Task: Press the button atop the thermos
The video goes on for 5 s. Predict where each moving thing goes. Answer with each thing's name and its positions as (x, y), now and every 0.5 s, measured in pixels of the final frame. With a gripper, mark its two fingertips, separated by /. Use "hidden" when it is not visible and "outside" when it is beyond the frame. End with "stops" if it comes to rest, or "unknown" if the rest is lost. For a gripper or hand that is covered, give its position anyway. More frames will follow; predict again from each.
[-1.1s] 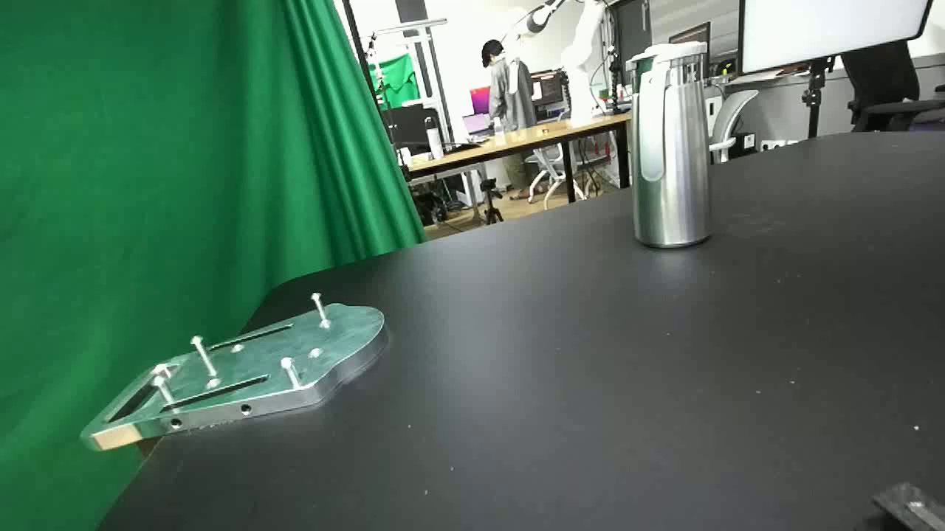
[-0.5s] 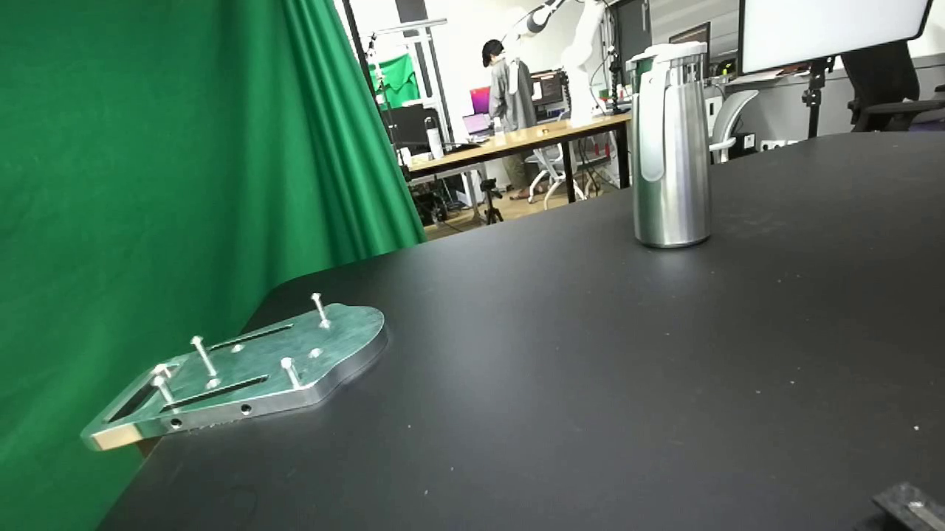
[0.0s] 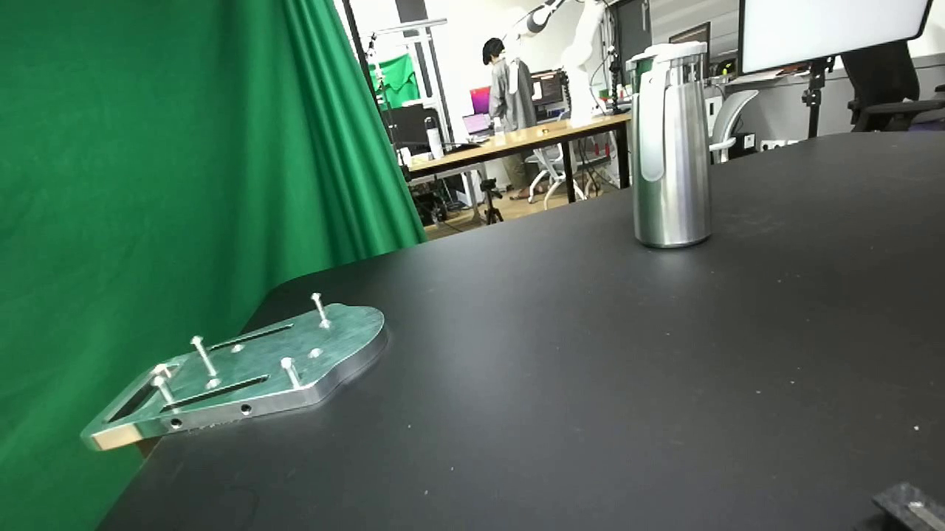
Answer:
black robot gripper: outside outside outside outside outside outside (645, 31)/(656, 28) (643, 51)/(654, 48) (642, 60)/(653, 58) stops

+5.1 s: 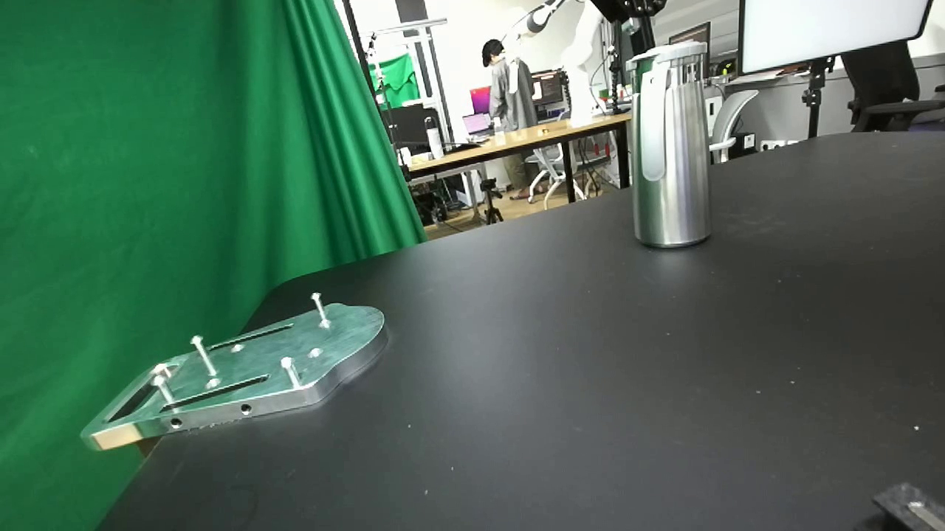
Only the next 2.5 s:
black robot gripper: (642, 60)/(653, 58) (644, 62)/(654, 59) (646, 63)/(656, 60) (648, 61)/(659, 58) (643, 40)/(653, 37) (636, 21)/(647, 18)

